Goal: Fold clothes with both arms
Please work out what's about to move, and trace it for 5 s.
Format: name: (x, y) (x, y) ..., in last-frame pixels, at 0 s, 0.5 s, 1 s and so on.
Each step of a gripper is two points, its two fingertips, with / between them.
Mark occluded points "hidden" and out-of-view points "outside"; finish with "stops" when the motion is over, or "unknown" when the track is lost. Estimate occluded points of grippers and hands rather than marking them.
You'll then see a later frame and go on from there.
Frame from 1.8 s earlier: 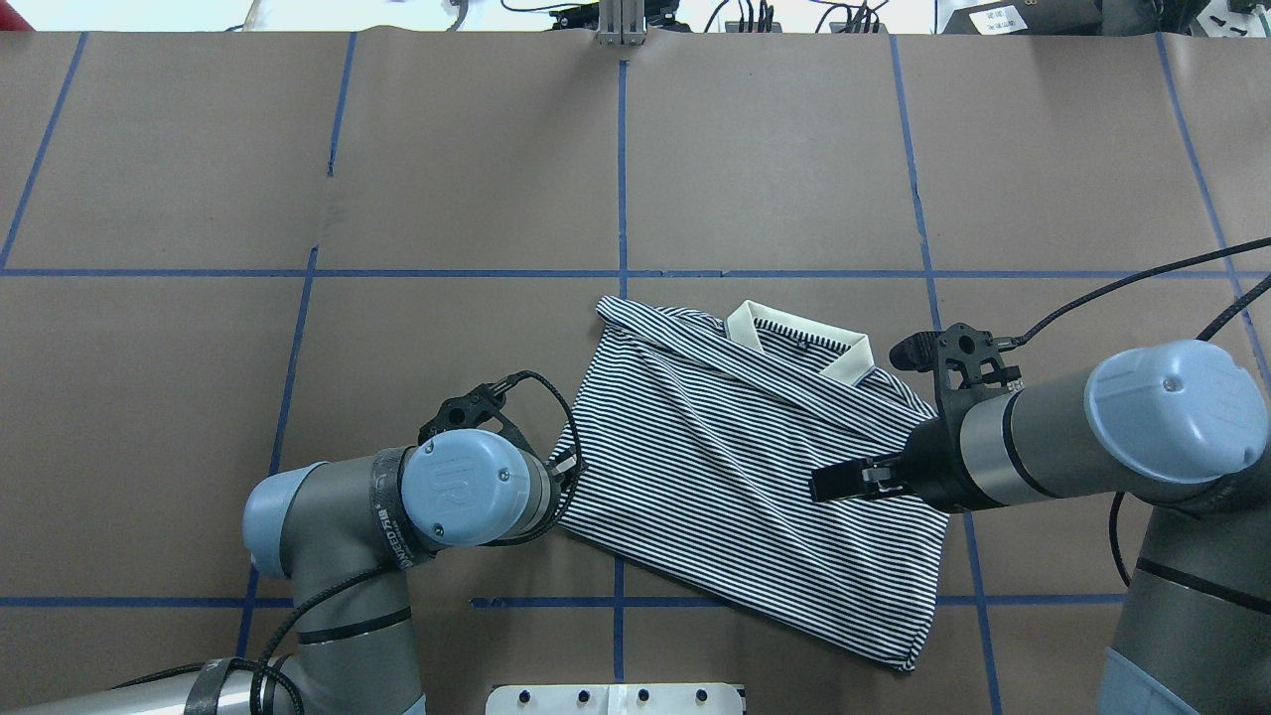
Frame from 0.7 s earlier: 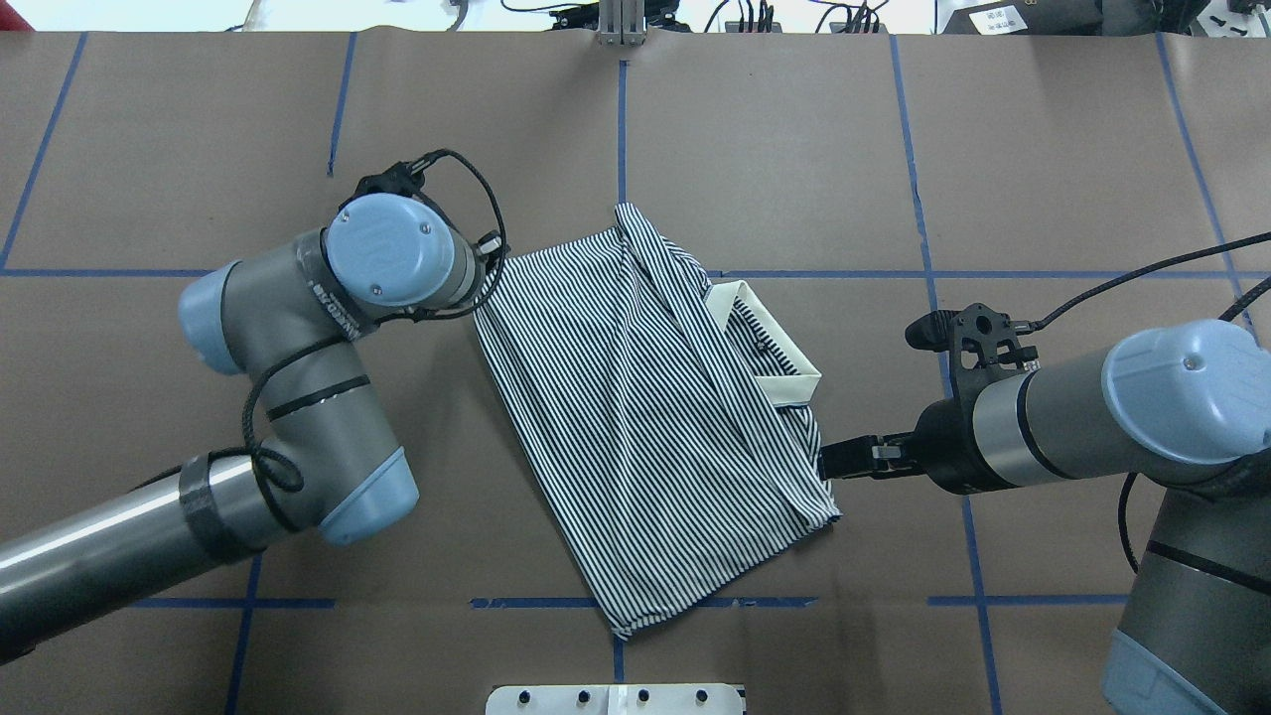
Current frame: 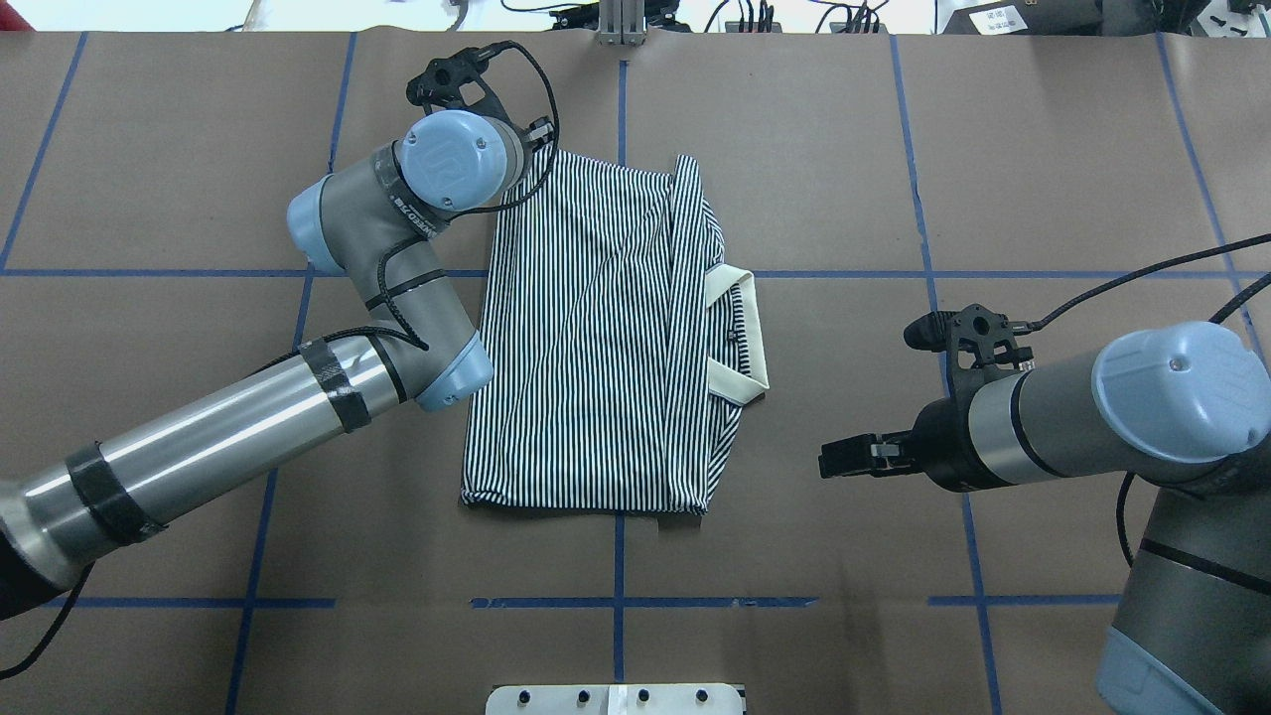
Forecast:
robot's left gripper: (516, 153)/(517, 152) (508, 146)/(527, 137) (483, 146)/(545, 123) (459, 180)/(524, 158) (383, 204)/(455, 191) (347, 203)/(420, 193) (340, 200)/(413, 190) stops
robot's right gripper: (823, 467)/(898, 463) (825, 460)/(900, 457) (829, 453)/(904, 450) (753, 445)/(834, 440) (668, 453)/(748, 442) (639, 474)/(714, 455) (655, 482)/(726, 459) (677, 474)/(747, 449) (761, 454)/(832, 424) (758, 415)/(833, 384) (664, 413)/(734, 387)

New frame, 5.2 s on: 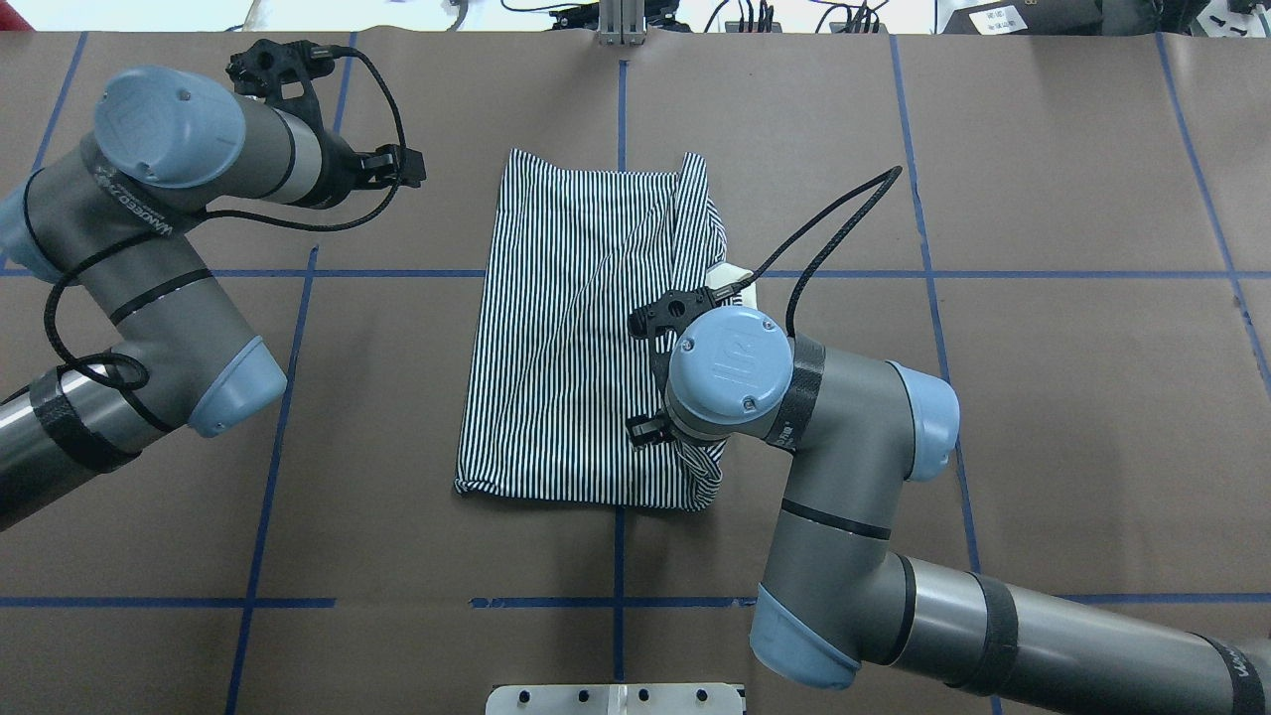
robot's right gripper: (657, 435)/(722, 413) (677, 460)/(741, 448) (687, 474)/(728, 471) (705, 480)/(710, 479) (718, 480)/(719, 480) (735, 505)/(737, 505) (717, 484)/(774, 484) (686, 424)/(761, 416) (685, 401)/(758, 387) (695, 405)/(766, 389) (697, 411)/(768, 394)

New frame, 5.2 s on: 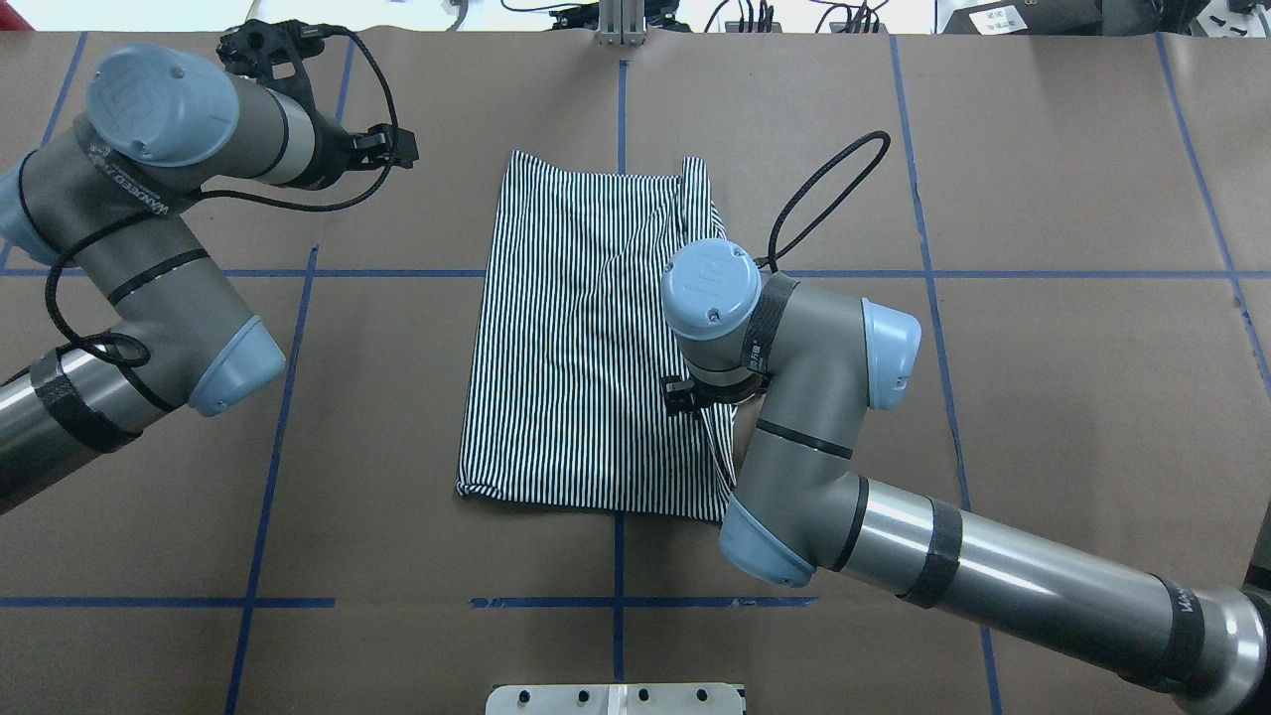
robot's left gripper: (333, 175)/(405, 160) (336, 172)/(408, 158) (341, 168)/(414, 153) (342, 167)/(415, 152) (342, 170)/(415, 155) (342, 171)/(415, 155) (344, 171)/(416, 155) (347, 169)/(419, 153) (361, 209)/(431, 187) (420, 374)/(486, 335) (457, 472)/(521, 429)
robot's right gripper: (699, 411)/(770, 394) (734, 400)/(804, 381) (799, 365)/(870, 342) (735, 309)/(806, 288) (678, 290)/(745, 267) (695, 302)/(759, 277) (735, 289)/(797, 260) (783, 253)/(847, 221) (732, 246)/(803, 223) (723, 289)/(803, 283) (705, 306)/(787, 308)

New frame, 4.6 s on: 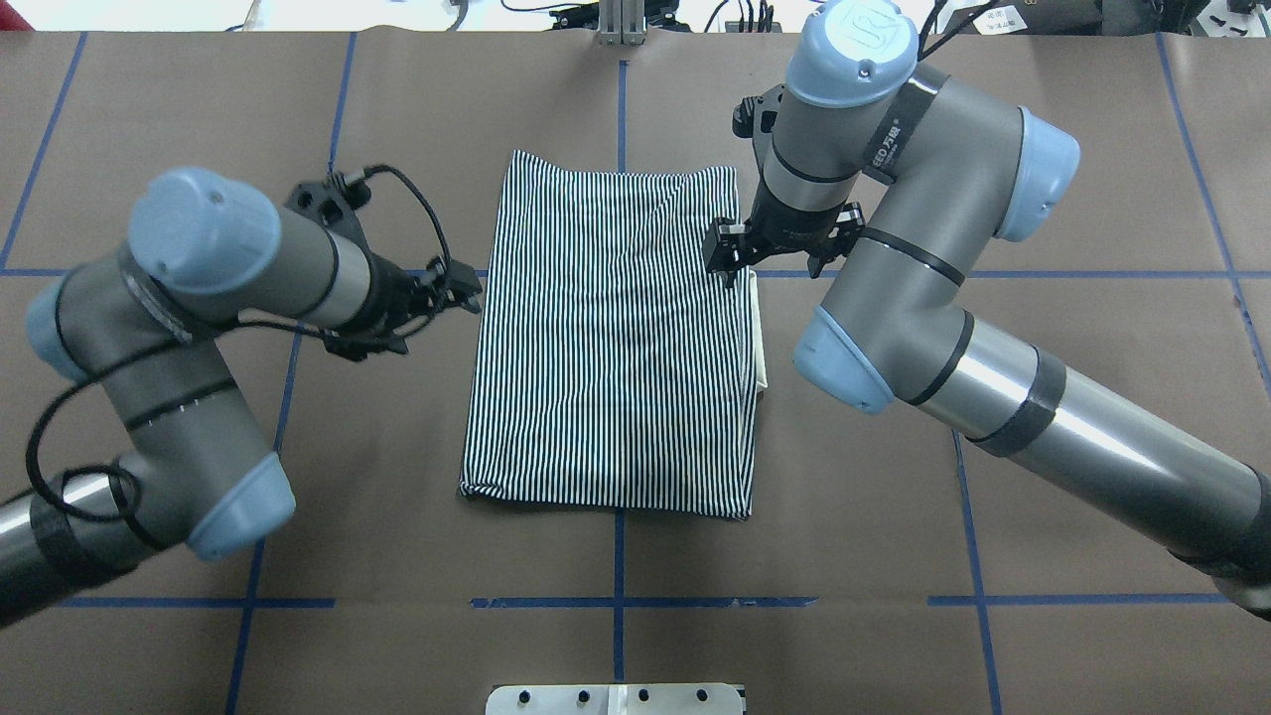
robot's left gripper: (440, 419)/(505, 377) (454, 477)/(519, 434) (448, 480)/(509, 441) (457, 476)/(499, 448) (481, 463)/(487, 459) (480, 463)/(486, 459) (451, 482)/(511, 444) (457, 512)/(521, 473) (476, 500)/(505, 483) (485, 490)/(494, 485) (449, 506)/(501, 475)
robot's right gripper: (715, 297)/(796, 295) (704, 307)/(787, 309) (703, 308)/(786, 311) (703, 309)/(785, 311) (705, 309)/(787, 312) (710, 312)/(792, 315) stops

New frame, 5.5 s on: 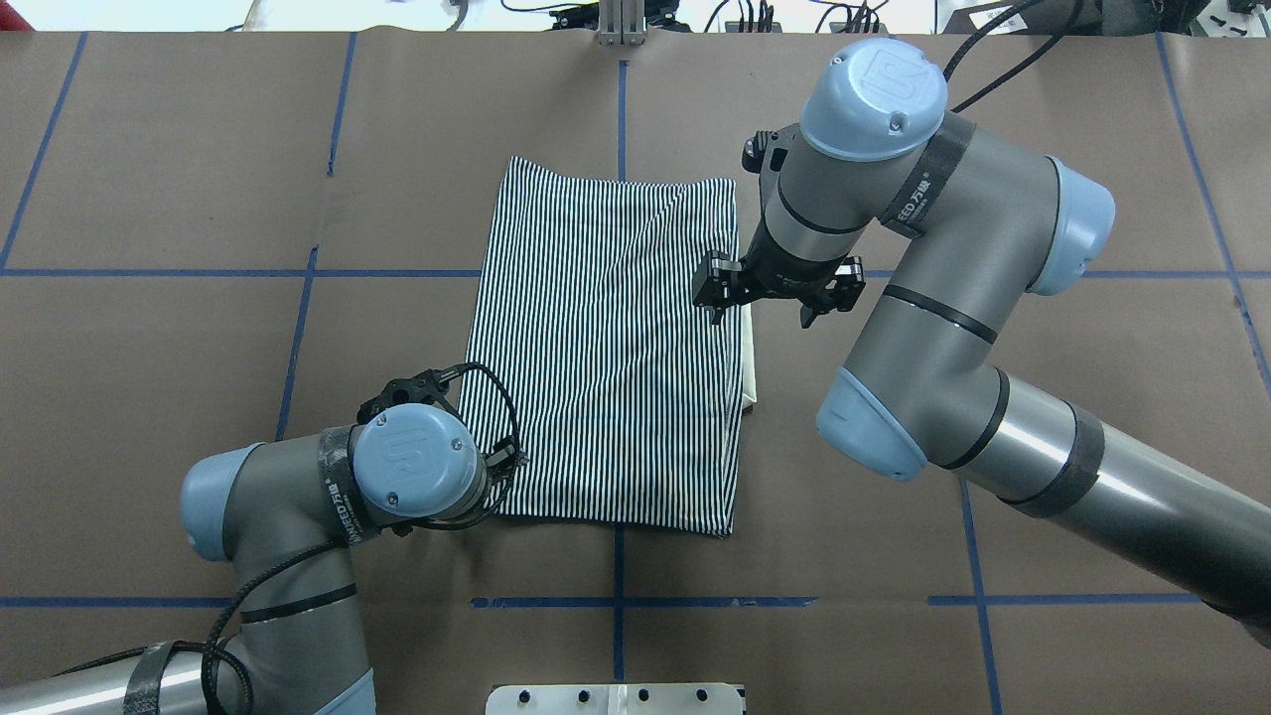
robot's left gripper: (434, 508)/(501, 470) (439, 503)/(495, 470) (468, 485)/(471, 484) (473, 485)/(476, 483) stops
robot's right gripper: (717, 318)/(799, 320) (716, 317)/(798, 320) (716, 318)/(799, 320) (724, 332)/(807, 337) (680, 407)/(762, 433) (639, 442)/(702, 493) (640, 457)/(693, 510) (646, 470)/(699, 524) (654, 481)/(688, 515) (657, 487)/(680, 510) (662, 496)/(665, 499)

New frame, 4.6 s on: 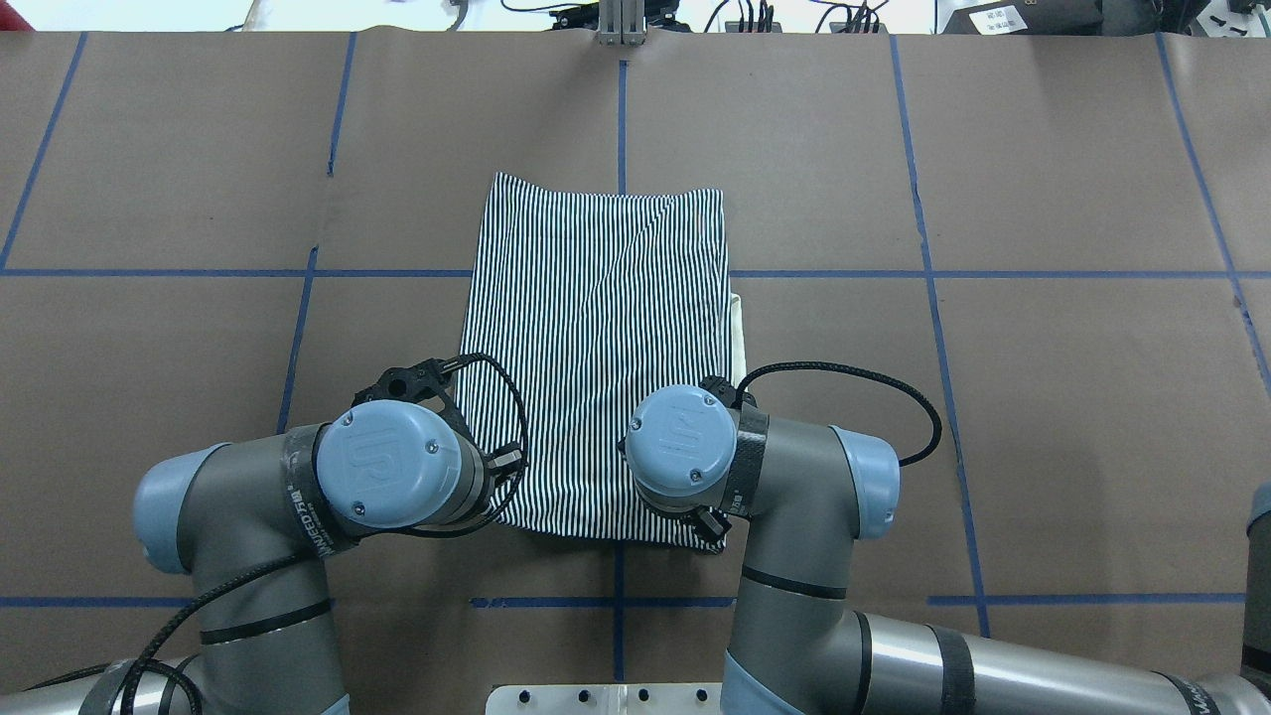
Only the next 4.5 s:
striped shirt with cream collar: (598, 367) (598, 369) (597, 384) (596, 399) (596, 387) (594, 351) (594, 332) (594, 318) (594, 305) (594, 304)
robot's left gripper: (478, 488)/(481, 486) (480, 487)/(483, 486) (481, 491)/(484, 489) (491, 529)/(494, 527) (493, 519)/(496, 518) (478, 442)/(481, 441) (488, 384)/(491, 382) (498, 318)/(501, 316) (448, 198)/(465, 187) (407, 195)/(470, 161)
robot's right gripper: (662, 493)/(672, 503) (661, 495)/(663, 498) (674, 500)/(677, 502) (677, 519)/(679, 522) (669, 478)/(671, 481) (667, 408)/(669, 411) (651, 346)/(653, 348) (649, 290)/(651, 292) (647, 188)/(668, 211) (650, 142)/(704, 187)

